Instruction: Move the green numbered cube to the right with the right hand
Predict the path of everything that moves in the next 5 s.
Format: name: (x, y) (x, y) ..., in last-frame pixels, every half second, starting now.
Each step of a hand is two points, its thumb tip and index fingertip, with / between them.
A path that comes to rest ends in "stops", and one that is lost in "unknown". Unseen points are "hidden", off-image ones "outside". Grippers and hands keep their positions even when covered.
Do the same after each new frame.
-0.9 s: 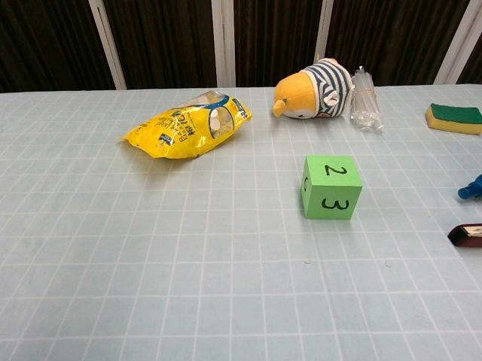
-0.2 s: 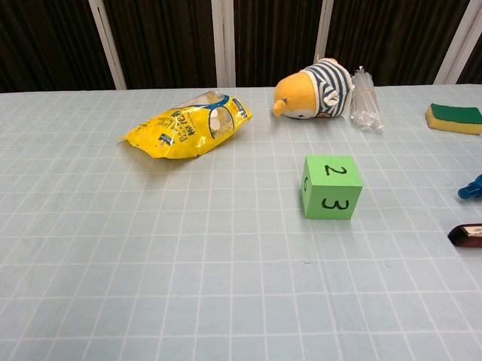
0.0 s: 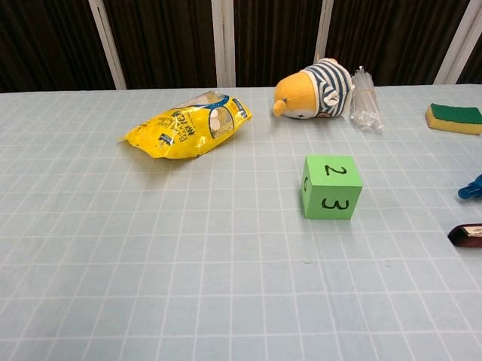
green numbered cube: (331, 187) (331, 187) (331, 187) (331, 187) (331, 187) (331, 187) (331, 187) (336, 188) (346, 190) (364, 187) (375, 185)
five-fingered robot hand: outside outside (447, 118)/(387, 94) (352, 157)/(313, 146) (294, 176)/(266, 167) (310, 187)/(280, 177) (332, 189)/(301, 180) (348, 196)/(315, 187) (367, 208)/(331, 198) (402, 212)/(363, 202) (440, 210)/(399, 200)

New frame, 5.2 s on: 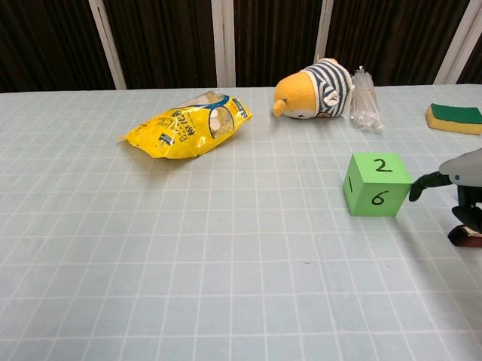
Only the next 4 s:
green numbered cube: (377, 184) (376, 181) (374, 173) (376, 168) (374, 165) stops
five-fingered robot hand: (455, 210)/(412, 199) (438, 203)/(396, 195) (430, 190)/(393, 184) (434, 180)/(399, 176) (433, 171)/(401, 168) (440, 158)/(408, 154) (458, 141)/(425, 137) outside outside

